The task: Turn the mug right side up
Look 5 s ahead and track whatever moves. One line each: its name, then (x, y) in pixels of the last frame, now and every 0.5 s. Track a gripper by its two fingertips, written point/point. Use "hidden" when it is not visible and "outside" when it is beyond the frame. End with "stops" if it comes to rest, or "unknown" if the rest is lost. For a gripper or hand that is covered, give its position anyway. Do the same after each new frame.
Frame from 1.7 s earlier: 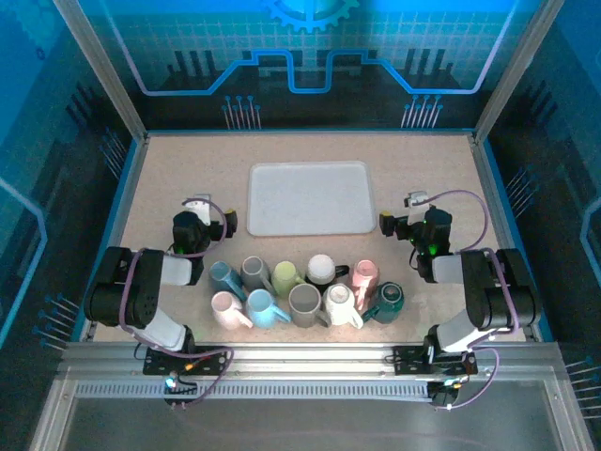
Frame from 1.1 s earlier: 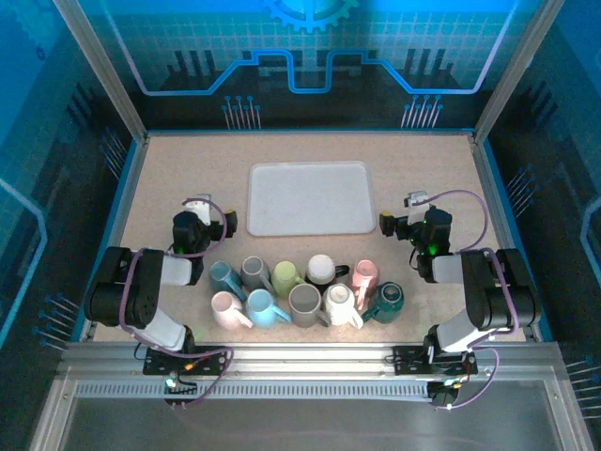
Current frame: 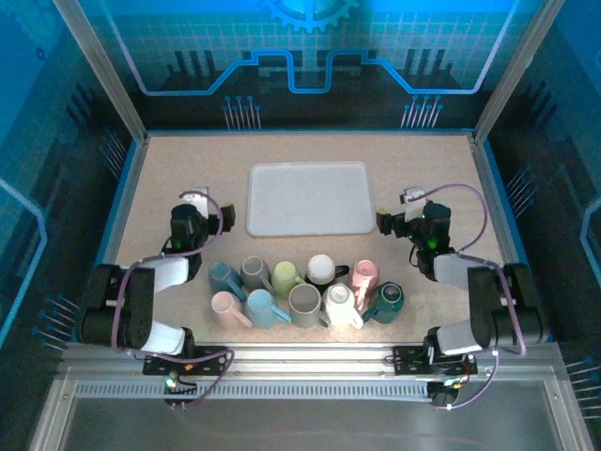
teal blue mug with red print: (226, 280) (226, 280) (226, 280) (226, 280) (226, 280) (226, 280) (221, 275) (216, 244) (249, 195) (277, 179) (283, 185)
robot's left gripper: (195, 206)/(227, 206) (218, 171)/(251, 173) (197, 246)/(229, 231) (196, 271)/(227, 251) (207, 277)/(232, 257) (213, 288)/(235, 268) (212, 284)/(230, 266) (180, 246)/(201, 229) (240, 192)/(251, 183) (276, 174)/(276, 179) (274, 184)/(277, 195)
robot's right gripper: (382, 210)/(412, 202) (339, 184)/(374, 167) (362, 218)/(397, 212) (347, 242)/(380, 238) (343, 245)/(375, 240) (349, 243)/(382, 240) (348, 244)/(379, 241) (342, 231)/(371, 226) (307, 222)/(326, 209) (298, 206)/(302, 197) (295, 210)/(295, 209)

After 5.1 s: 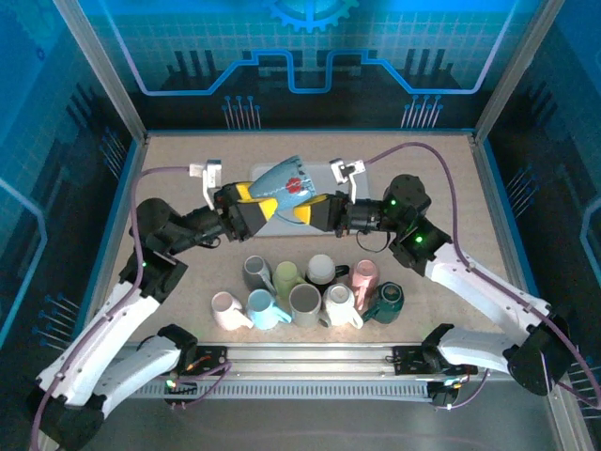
teal blue mug with red print: (283, 186) (287, 180) (284, 176) (275, 176) (273, 173) (268, 170) (263, 169) stops
robot's left gripper: (270, 187)/(276, 201) (225, 221)/(249, 226) (210, 245)/(239, 250) (209, 249)/(239, 255) (210, 250)/(240, 256) (211, 250)/(241, 257) (211, 251)/(241, 257) (213, 251)/(243, 257) (213, 250)/(244, 255) (201, 252)/(233, 246) (201, 297)/(233, 275)
robot's right gripper: (296, 210)/(296, 209) (310, 198)/(313, 196) (292, 188)/(296, 186) (282, 189)/(285, 188) (279, 184)/(283, 182) (270, 184)/(278, 179) (263, 185)/(272, 180) (262, 186)/(270, 181) (260, 192)/(281, 181) (268, 176)/(293, 162) (299, 212)/(326, 203)

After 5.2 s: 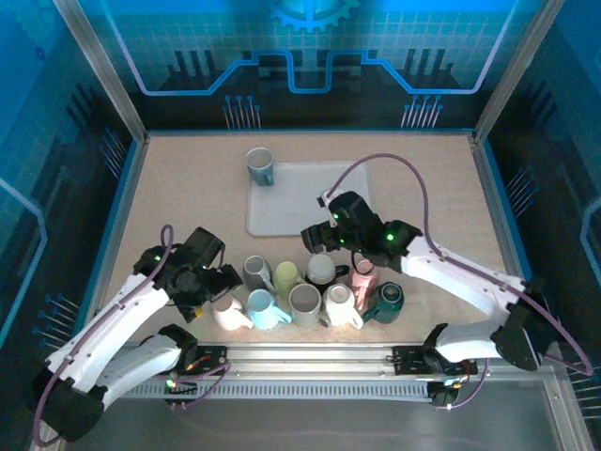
pale pink mug: (229, 311) (229, 311) (216, 303) (198, 268) (250, 213) (254, 207) (256, 210) (249, 212) (255, 210) (257, 216) (287, 203)
robot's left gripper: (204, 310)/(236, 288) (217, 323)/(244, 300) (208, 317)/(230, 299) (188, 272)/(211, 256) (244, 217)/(256, 220) (252, 205)/(259, 216) (256, 209)/(261, 222) (248, 209)/(255, 224) (254, 209)/(262, 223) (256, 213)/(265, 228) (227, 216)/(250, 228)
robot's right gripper: (309, 232)/(337, 220) (325, 235)/(355, 224) (326, 238)/(355, 227) (316, 237)/(341, 223) (293, 239)/(303, 227) (293, 245)/(296, 235) (292, 238)/(291, 233) (297, 244)/(295, 237) (286, 239)/(282, 232) (277, 236)/(276, 235) (301, 224)/(303, 223)

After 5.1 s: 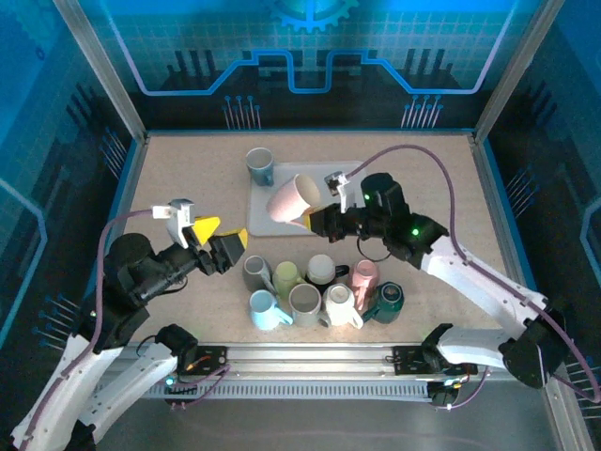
pale pink mug: (294, 199) (303, 176) (295, 166) (291, 163) stops
tapered gray mug: (257, 274) (257, 274) (257, 274) (257, 274) (257, 274) (257, 274) (257, 274) (257, 274) (257, 274) (255, 262) (250, 232)
robot's left gripper: (222, 219)/(247, 229) (212, 245)/(242, 253) (208, 252)/(239, 262) (207, 253)/(238, 262) (206, 252)/(238, 262) (204, 251)/(237, 254) (215, 270)/(248, 254) (234, 263)/(267, 248) (242, 276)/(272, 261) (244, 278)/(267, 266) (229, 253)/(254, 241)
robot's right gripper: (306, 219)/(309, 217) (318, 193)/(321, 192) (300, 180)/(303, 179) (296, 175)/(299, 174) (292, 178)/(301, 174) (296, 164)/(315, 158) (312, 207)/(333, 201) (342, 225)/(364, 219) (345, 227)/(367, 221) (348, 229)/(370, 223) (343, 229)/(363, 223)

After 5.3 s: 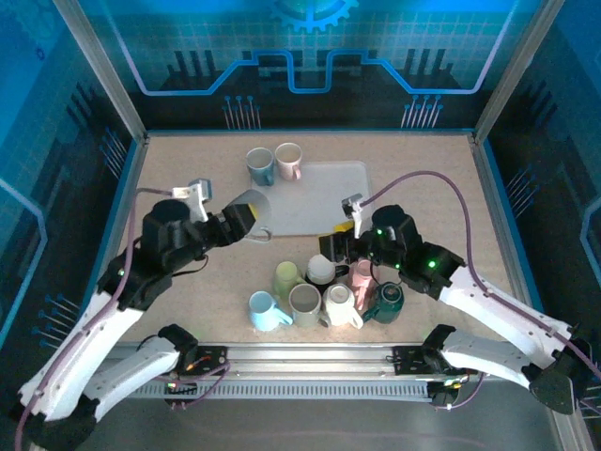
tapered gray mug: (247, 213) (265, 212) (264, 213) (263, 217) (262, 218) (261, 218) (261, 219) (284, 207) (304, 191) (311, 179) (317, 167)
robot's left gripper: (234, 215)/(254, 209) (258, 205)/(268, 213) (257, 204)/(266, 215) (257, 210)/(267, 221) (256, 211)/(267, 222) (254, 210)/(267, 220) (255, 212)/(268, 222) (239, 221)/(262, 232) (217, 244)/(245, 254) (218, 252)/(246, 263) (219, 252)/(247, 263)
robot's right gripper: (319, 238)/(334, 230) (300, 233)/(301, 226) (297, 234)/(295, 229) (296, 233)/(294, 229) (283, 245)/(282, 243) (276, 239)/(275, 239) (275, 239)/(275, 239) (292, 225)/(292, 226) (334, 198)/(338, 197) (332, 183)/(336, 182) (326, 177)/(330, 176)

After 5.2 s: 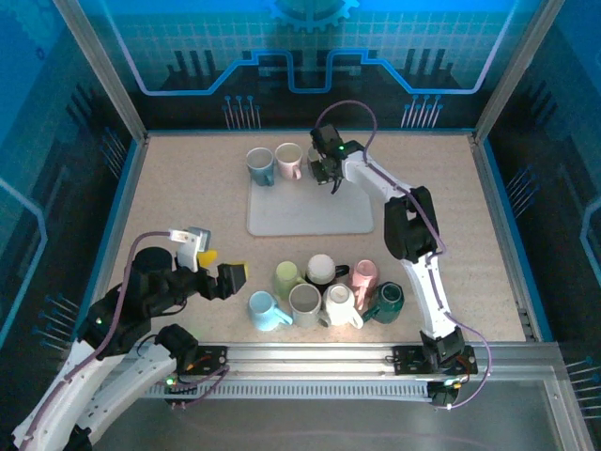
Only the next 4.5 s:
robot's left gripper: (219, 252)/(248, 263) (220, 252)/(249, 263) (221, 253)/(249, 263) (221, 253)/(250, 263) (223, 253)/(252, 262) (212, 258)/(245, 254) (216, 297)/(246, 278) (237, 302)/(268, 286) (246, 306)/(281, 299) (244, 305)/(274, 300)
robot's right gripper: (325, 174)/(328, 173) (324, 173)/(327, 172) (322, 174)/(327, 172) (320, 178)/(335, 174) (315, 193)/(333, 187) (318, 223)/(336, 214) (328, 229)/(346, 220) (329, 232)/(347, 222) stops

